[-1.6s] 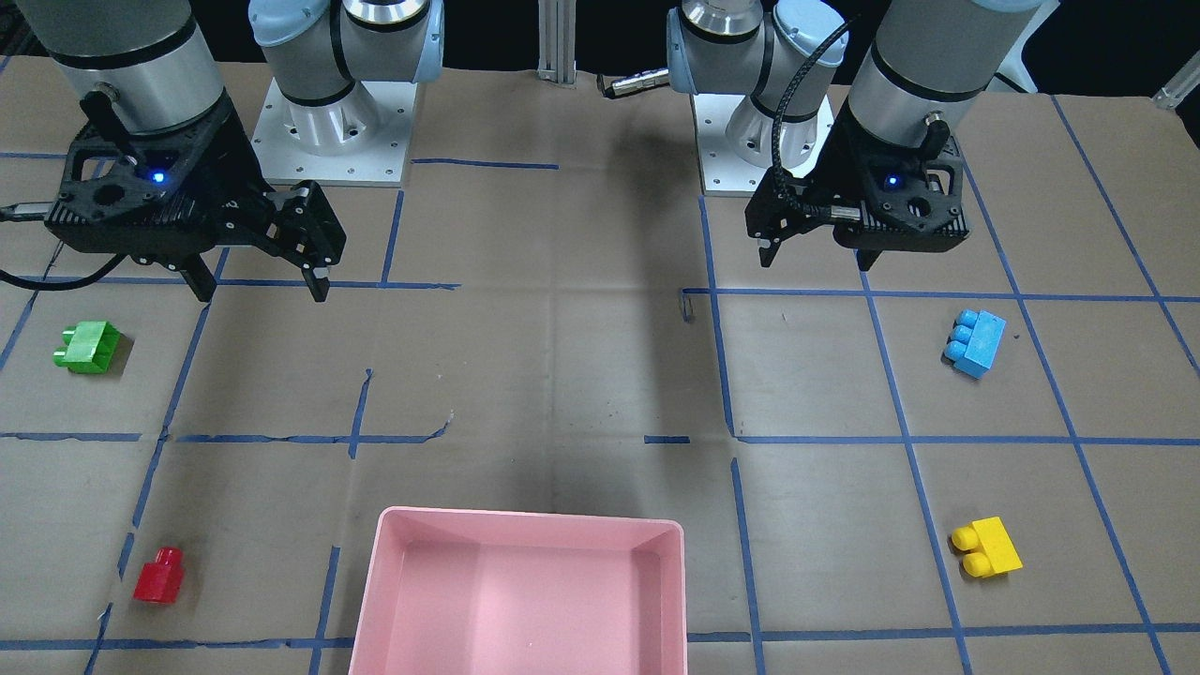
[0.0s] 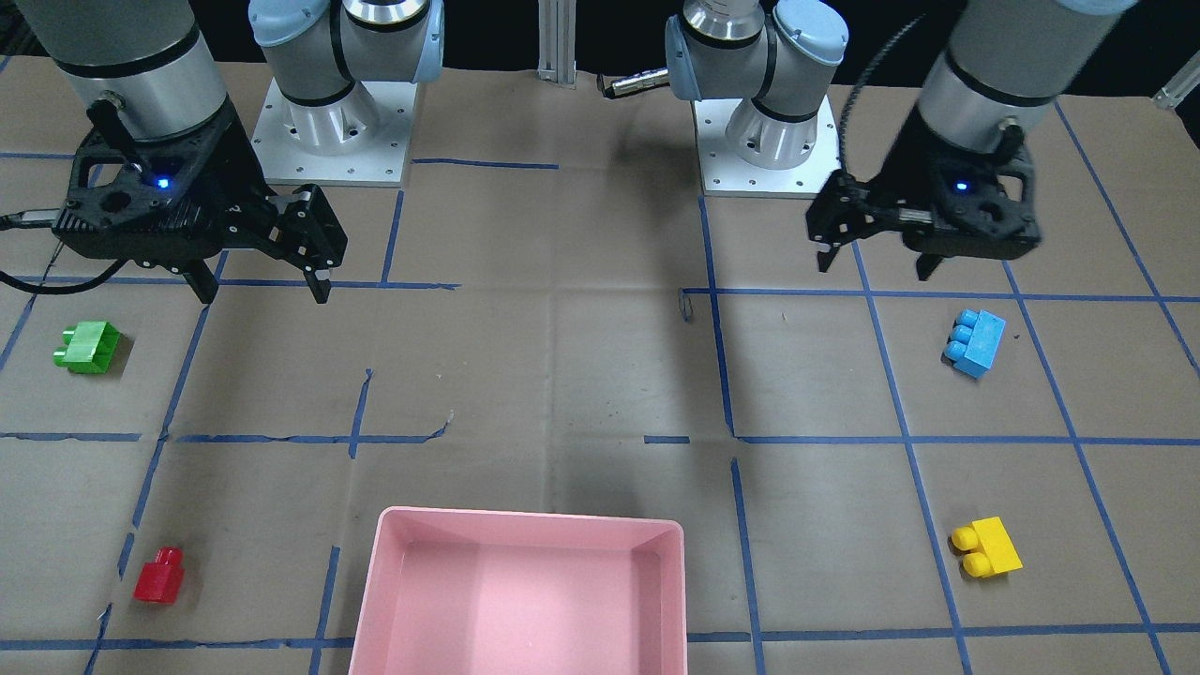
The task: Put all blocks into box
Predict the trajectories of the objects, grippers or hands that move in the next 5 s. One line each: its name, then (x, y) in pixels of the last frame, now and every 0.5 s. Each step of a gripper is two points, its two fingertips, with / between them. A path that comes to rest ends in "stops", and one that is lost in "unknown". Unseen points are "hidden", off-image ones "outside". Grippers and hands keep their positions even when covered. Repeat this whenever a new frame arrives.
blue block: (975, 341) (975, 341) (975, 341) (975, 342) (975, 344) (975, 345) (974, 348) (974, 351) (982, 352) (991, 355) (1020, 411)
robot's left gripper: (913, 276)/(824, 269) (1059, 286)/(973, 259) (1116, 276)/(1045, 233) (1092, 312)/(1027, 272) (1046, 347)/(984, 314) (1016, 367)/(959, 337) (1001, 365)/(947, 337) (994, 364)/(942, 336) (987, 361)/(949, 341) (1005, 361)/(967, 345) (1062, 400)/(1014, 389)
robot's right gripper: (322, 298)/(219, 298) (304, 307)/(201, 308) (140, 313)/(32, 321) (33, 300)/outside (50, 307)/outside (86, 332)/(14, 328) (104, 348)/(35, 345) (112, 352)/(45, 350) (116, 351)/(51, 349) (114, 349)/(53, 347) (109, 347)/(61, 345)

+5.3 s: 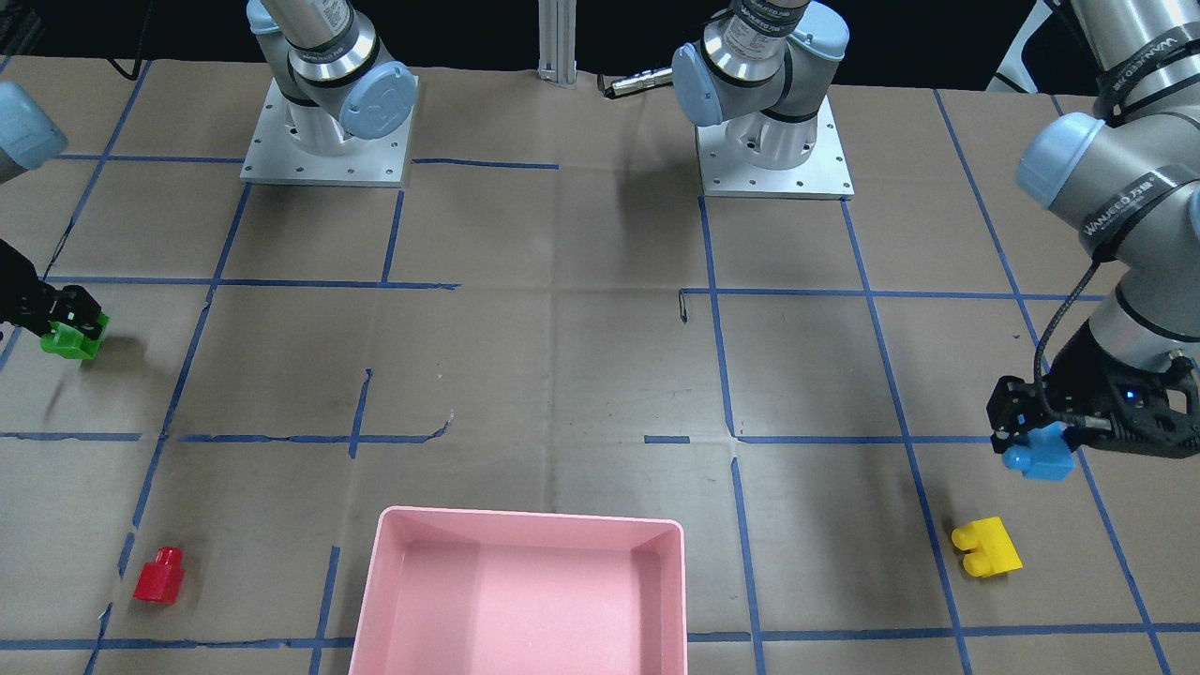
green block: (75, 336) (21, 343) (86, 411) (155, 482) (246, 539) (420, 545) (472, 572) (499, 604) (525, 636) (532, 645) (532, 645)
blue block: (1041, 450) (885, 552) (779, 594) (675, 635) (596, 668) (612, 669) stops
robot's left gripper: (1048, 454)/(994, 447) (912, 563)/(852, 562) (694, 616)/(634, 623) (605, 649)/(545, 656) (650, 669)/outside (844, 634)/(748, 648) (1068, 557)/(987, 569) (1115, 502)/(1047, 515) (1068, 524)/(1005, 537) (1033, 543)/(974, 557) (1015, 549)/(958, 562)
robot's right gripper: (94, 335)/(50, 333) (41, 340)/outside (42, 411)/outside (139, 506)/(66, 555) (273, 513)/(209, 565) (449, 515)/(398, 568) (527, 570)/(481, 624) (533, 569)/(465, 648) (503, 572)/(415, 649) (310, 589)/(185, 615) (150, 537)/(41, 530)

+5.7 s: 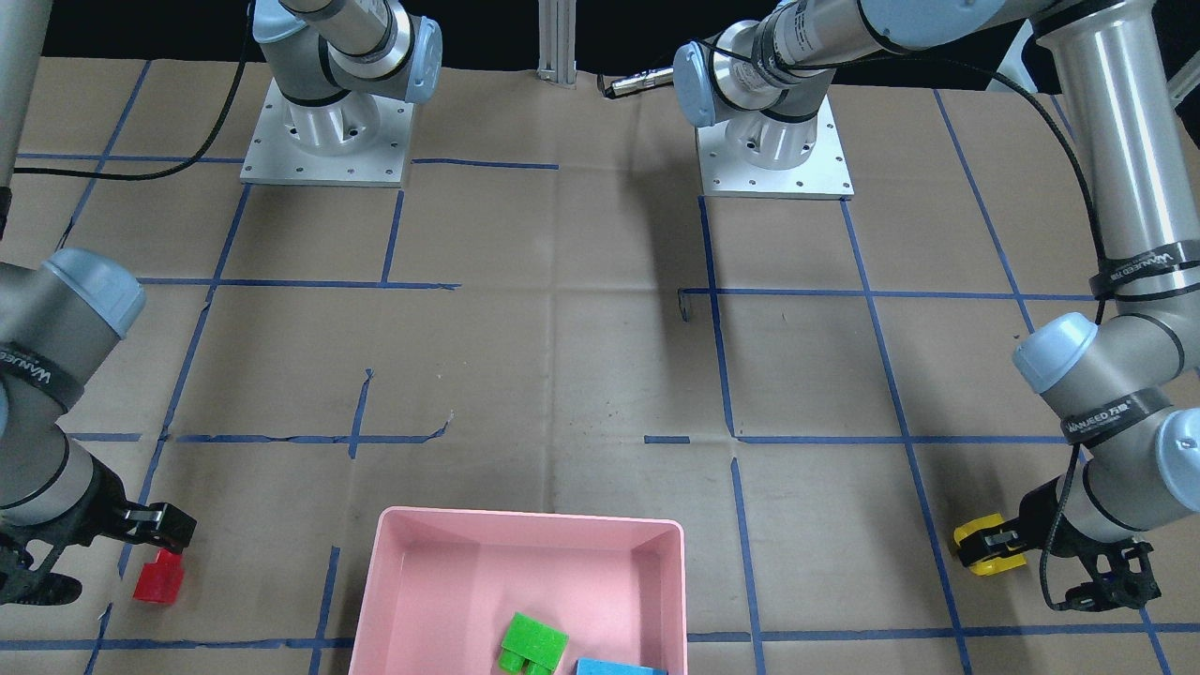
yellow block: (990, 546) (937, 573) (884, 601) (811, 627) (673, 645) (562, 655) (580, 627) (598, 600) (615, 574) stops
red block: (159, 576) (159, 577) (159, 578) (148, 583) (103, 598) (93, 614) (254, 633) (415, 652) (564, 669) hidden hidden
robot's left gripper: (1003, 548)/(965, 557) (1041, 561)/(999, 569) (1014, 597)/(960, 601) (813, 620)/(752, 617) (622, 647)/(564, 641) (613, 657)/(543, 649) (699, 659)/(604, 651) (887, 571)/(788, 564) (903, 392)/(804, 383) (865, 282)/(770, 269) (841, 261)/(752, 244)
robot's right gripper: (177, 545)/(93, 537) (186, 574)/(107, 567) (194, 575)/(121, 569) (183, 573)/(143, 569) (152, 578)/(120, 576) (84, 606)/(44, 611) outside outside outside (586, 627)/outside (544, 571)/(472, 643)

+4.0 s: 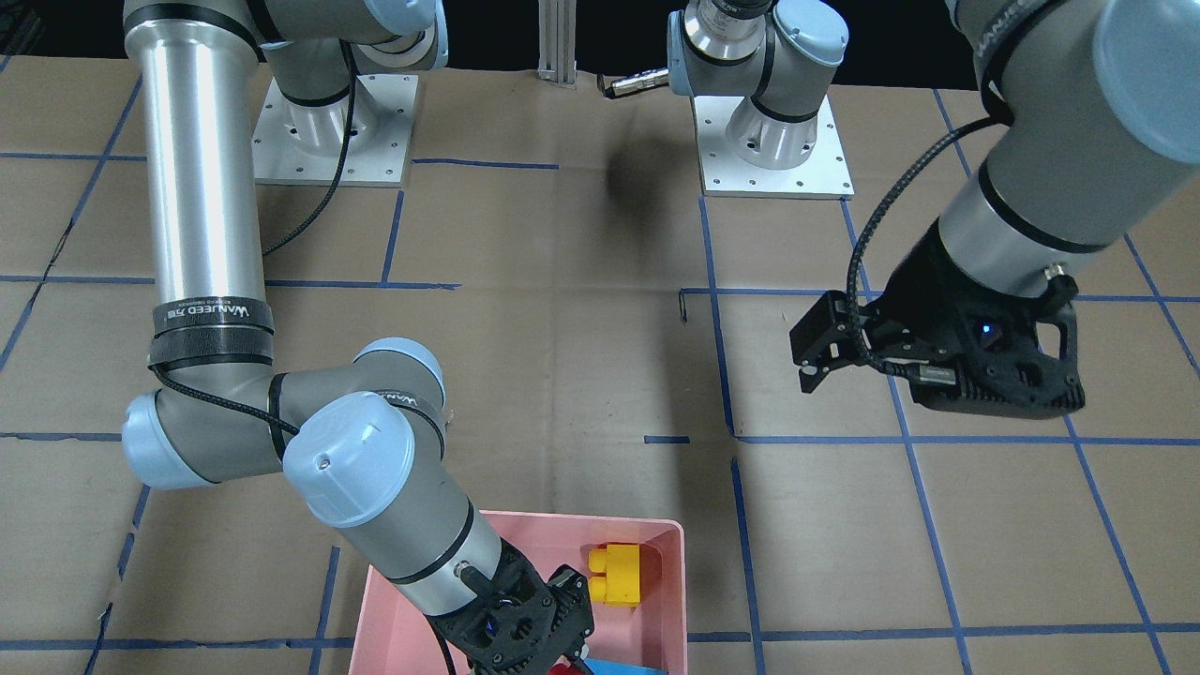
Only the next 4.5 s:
robot's left gripper: (904, 403)/(804, 394) (868, 287)/(773, 274) (841, 260)/(753, 243) (842, 265)/(755, 247) (862, 260)/(773, 245) stops
robot's right gripper: outside (588, 633)/outside (545, 573)/(474, 645) (475, 530)/(388, 596) (371, 345)/(259, 386) (376, 206)/(279, 218) (371, 209)/(282, 202) (351, 209)/(260, 198) stops

